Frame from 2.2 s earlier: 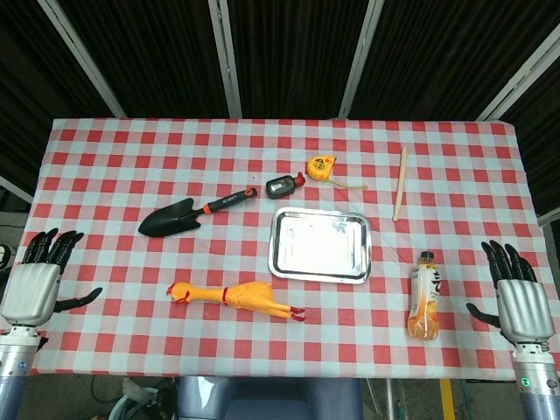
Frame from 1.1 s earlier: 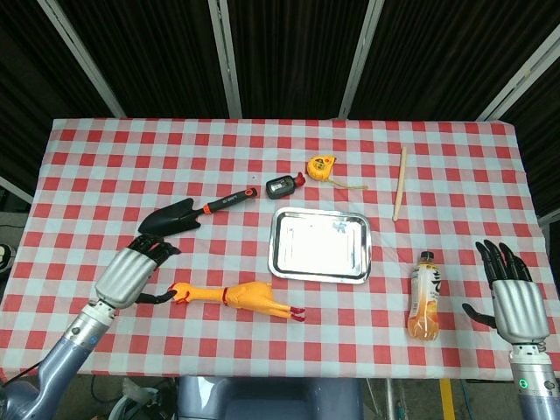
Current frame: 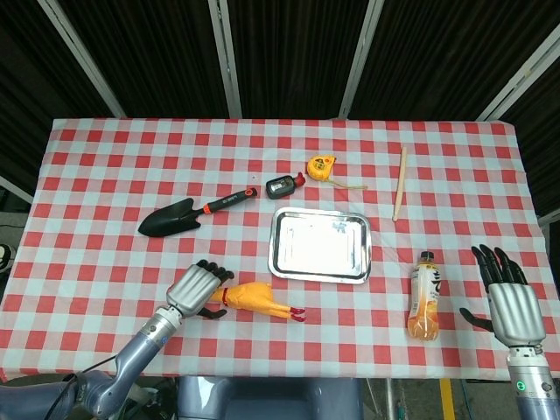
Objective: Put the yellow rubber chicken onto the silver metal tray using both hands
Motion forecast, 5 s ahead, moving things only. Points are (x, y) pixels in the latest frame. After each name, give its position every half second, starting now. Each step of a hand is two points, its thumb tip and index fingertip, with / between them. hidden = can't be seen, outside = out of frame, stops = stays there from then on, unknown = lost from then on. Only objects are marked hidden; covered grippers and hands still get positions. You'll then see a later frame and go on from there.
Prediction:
yellow rubber chicken: (238, 297) (246, 295) (258, 268) (280, 242) (311, 233) (325, 235) (323, 242) stops
left robot hand: (226, 312)/(234, 276) (235, 304)/(239, 279) (246, 277)/(250, 252) (267, 252)/(271, 225) (298, 243)/(303, 216) (313, 244)/(318, 217) (312, 250)/(317, 224) stops
right robot hand: (460, 309)/(473, 247) (463, 309)/(475, 247) (440, 302)/(445, 236) (409, 291)/(405, 222) (380, 281)/(367, 212) (361, 275)/(346, 209) (351, 269)/(337, 205) (348, 262)/(337, 208) (350, 257)/(342, 215) (352, 254)/(347, 222) (351, 254)/(347, 222)

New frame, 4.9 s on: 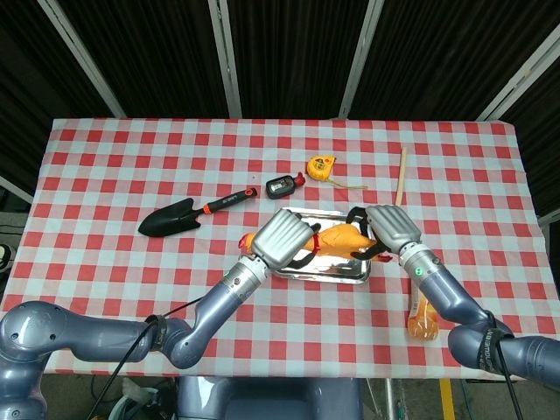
yellow rubber chicken: (325, 241) (324, 242) (324, 239) (326, 241) (328, 243) (329, 243) (332, 241) (328, 242) (320, 244) (304, 243) (300, 242)
left robot hand: (314, 252)/(319, 228) (314, 251)/(319, 226) (312, 247)/(316, 223) (314, 249)/(319, 224) (317, 251)/(322, 227) (319, 251)/(324, 227) (320, 249)/(325, 226) (317, 250)/(321, 227) (309, 252)/(313, 228) (292, 252)/(294, 229) (291, 252)/(291, 229)
right robot hand: (351, 254)/(347, 221) (352, 257)/(347, 224) (358, 255)/(347, 211) (360, 254)/(347, 215) (361, 255)/(349, 223) (361, 253)/(351, 224) (363, 249)/(352, 221) (367, 253)/(356, 220) (383, 260)/(370, 204) (417, 245)/(415, 186) (427, 239)/(431, 179)

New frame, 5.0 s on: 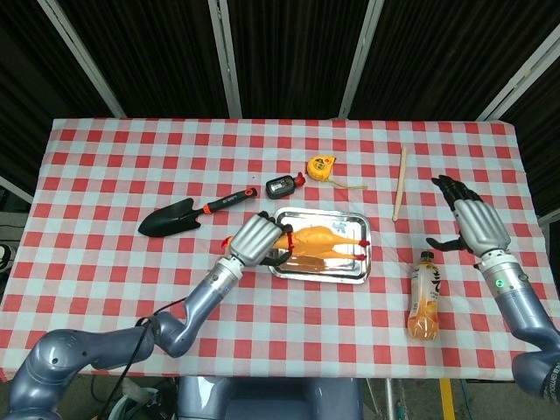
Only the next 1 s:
yellow rubber chicken: (300, 242) (322, 248) (317, 262)
left robot hand: (291, 252)/(291, 229) (312, 257)/(312, 233) (309, 268)/(321, 215)

